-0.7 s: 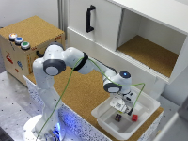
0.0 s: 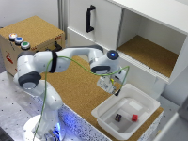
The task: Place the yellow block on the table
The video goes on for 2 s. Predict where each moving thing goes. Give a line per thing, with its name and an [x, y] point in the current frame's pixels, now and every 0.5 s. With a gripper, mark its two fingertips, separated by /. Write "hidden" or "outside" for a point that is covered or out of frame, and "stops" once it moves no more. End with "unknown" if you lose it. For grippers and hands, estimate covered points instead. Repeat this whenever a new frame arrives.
yellow block: [111, 81] [101, 79] [92, 78] [93, 81] [94, 81]
gripper: [114, 80]/[110, 78] [101, 76]/[98, 74] [95, 77]/[92, 75] [95, 79]/[92, 77] [98, 80]/[92, 75]

